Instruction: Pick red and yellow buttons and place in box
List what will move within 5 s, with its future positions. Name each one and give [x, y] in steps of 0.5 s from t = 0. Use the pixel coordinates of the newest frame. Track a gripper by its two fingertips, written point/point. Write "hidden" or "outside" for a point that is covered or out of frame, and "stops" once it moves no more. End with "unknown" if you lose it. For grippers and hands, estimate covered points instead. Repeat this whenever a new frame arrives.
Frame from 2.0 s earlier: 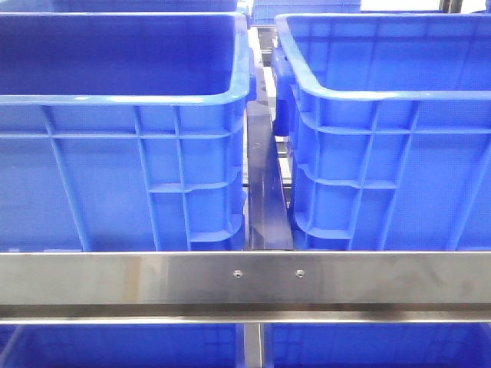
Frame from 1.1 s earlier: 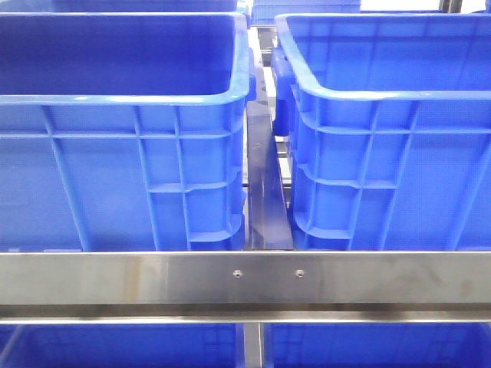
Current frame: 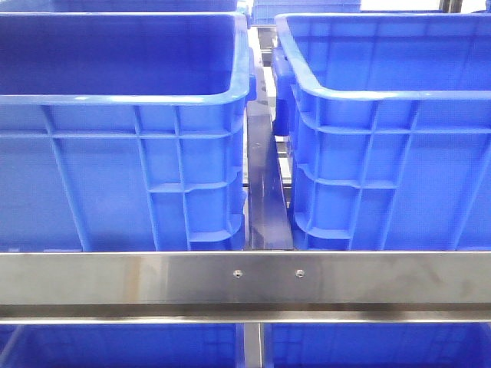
left gripper: outside outside [0, 9]/[44, 21] [61, 92]/[126, 104] [70, 120]/[117, 127] [79, 148]/[109, 150] outside outside outside outside outside

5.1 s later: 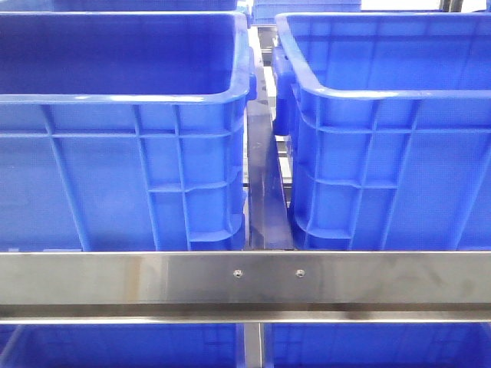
right gripper: outside outside outside outside outside outside outside outside outside [407, 46]/[424, 49] [402, 101]/[420, 103]

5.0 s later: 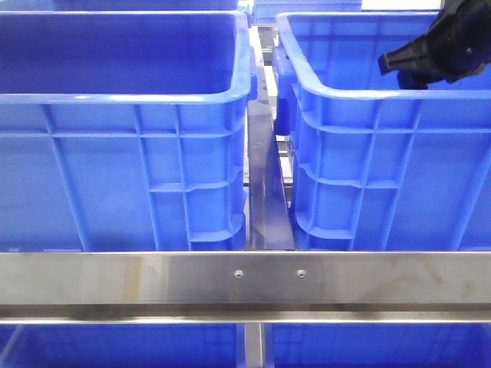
right gripper: [402, 101]/[420, 103] [394, 102]/[413, 105] [386, 104]/[405, 106] [381, 109]/[403, 111] [374, 109]/[413, 111] [367, 94]/[423, 94] outside outside outside outside outside

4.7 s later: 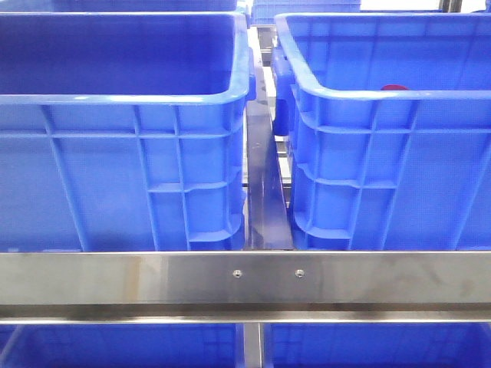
left gripper: outside outside outside [0, 99]/[20, 105] [0, 133]/[22, 138] [0, 138]/[17, 140] [0, 111]/[11, 113] outside outside outside outside

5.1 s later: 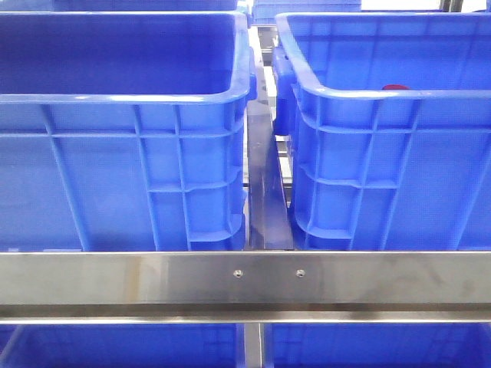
yellow push button: hidden hidden hidden hidden hidden hidden hidden hidden [481, 1] [487, 54] hidden
right gripper: outside outside outside outside outside outside outside outside outside [489, 63]/[489, 66] [479, 77]/[489, 80]

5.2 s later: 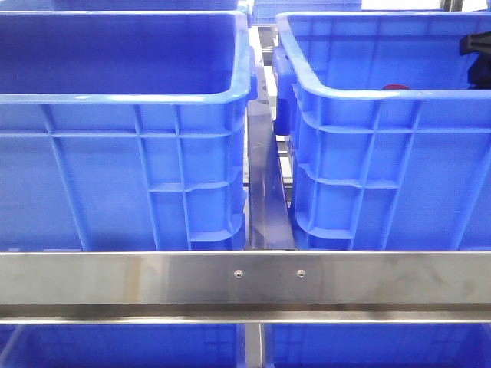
right gripper: [472, 86]/[489, 89] [466, 80]/[489, 83] [460, 73]/[489, 76] outside outside outside outside outside outside outside outside

